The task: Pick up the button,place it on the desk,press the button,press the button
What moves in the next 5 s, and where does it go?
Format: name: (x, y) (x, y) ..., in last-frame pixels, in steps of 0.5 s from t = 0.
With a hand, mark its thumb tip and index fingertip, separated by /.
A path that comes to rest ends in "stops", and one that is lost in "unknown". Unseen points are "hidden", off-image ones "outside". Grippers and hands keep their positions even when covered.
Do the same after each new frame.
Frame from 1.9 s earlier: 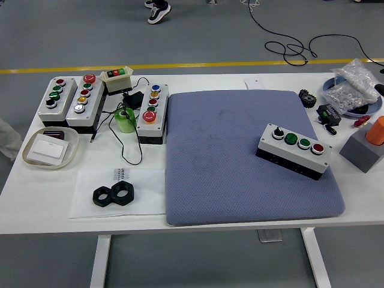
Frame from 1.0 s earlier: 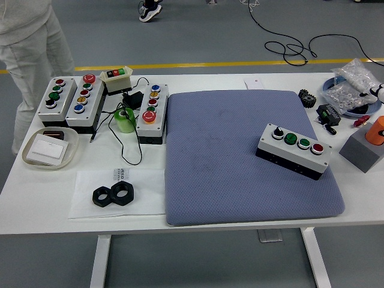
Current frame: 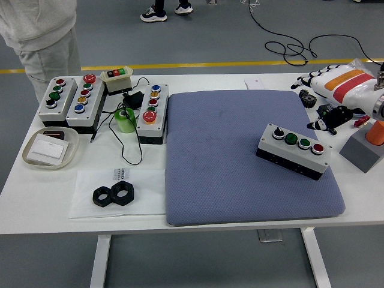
right white robot hand: (307, 126)/(292, 88) (300, 128)/(290, 92) (280, 139)/(282, 106) (268, 144)/(278, 114) (271, 145)/(281, 117) (271, 151)/(280, 124) (273, 158)/(279, 128) (279, 162)/(282, 129) (279, 165)/(281, 132) (279, 165)/(281, 132) (278, 160)/(278, 125)

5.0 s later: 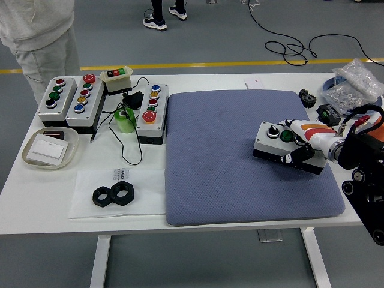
grey four-button control box: (290, 148) (282, 154) (261, 163) (248, 163) (244, 173) (245, 174) (245, 181) (246, 185) (247, 183) stops
right white robot hand: (278, 160)/(278, 125) (272, 170)/(261, 134) (253, 179)/(236, 143) (241, 181)/(223, 144) (236, 190)/(220, 154) (238, 191)/(222, 154) (239, 197)/(222, 161) (240, 202)/(222, 167) (240, 198)/(221, 160) (236, 196)/(221, 156) (236, 191)/(221, 150)

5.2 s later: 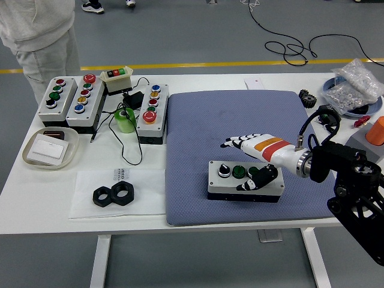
right white robot hand: (237, 188)/(221, 146) (282, 164)/(258, 121) (336, 150)/(312, 125) (354, 149)/(333, 140) (344, 151)/(325, 147) (332, 160)/(314, 157) (314, 169)/(296, 166) (293, 170)/(276, 169) (283, 171)/(266, 170) (279, 173)/(263, 169) (284, 169)/(269, 166)
human hand on the left: outside outside (8, 64)/(2, 67) (85, 76)/(87, 91) (182, 127)/(181, 151) (212, 160)/(207, 184) (212, 163)/(207, 187) stops

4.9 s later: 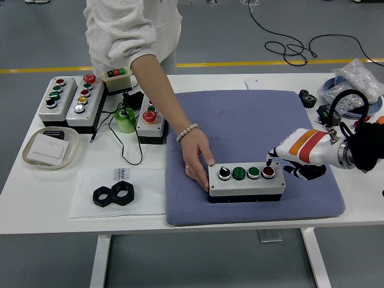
grey four-button control box: (247, 182) (247, 182) (247, 182) (247, 183) (247, 184) (248, 186) (250, 181) (260, 166) (273, 151) (248, 173) (248, 173)
right white robot hand: (284, 169)/(268, 165) (287, 172)/(271, 169) (285, 173)/(269, 169) (282, 173)/(267, 170) (280, 175)/(267, 171) (279, 179)/(267, 175) (280, 168)/(264, 165) (284, 147)/(266, 139) (300, 124)/(281, 98) (314, 114)/(309, 76) (321, 105)/(319, 81)
human hand on the left: (212, 164)/(208, 188) (212, 164)/(208, 188) (212, 164)/(208, 188) (213, 165)/(209, 188) (213, 165)/(208, 189) (216, 169)/(209, 192) (226, 173)/(215, 199) (230, 152)/(232, 171) (244, 134)/(249, 155) (189, 123)/(193, 151) (74, 13)/(74, 22)

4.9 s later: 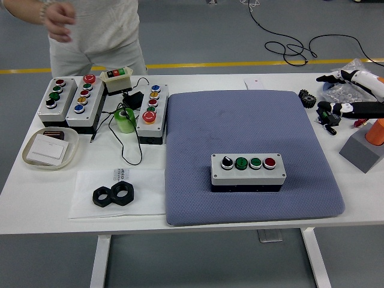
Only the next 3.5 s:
right white robot hand: (318, 105)/(317, 80) (331, 105)/(329, 87) (340, 104)/(338, 89) (344, 102)/(343, 87) (348, 103)/(347, 87) (349, 108)/(348, 92) (348, 109)/(346, 97) (347, 114)/(345, 99)

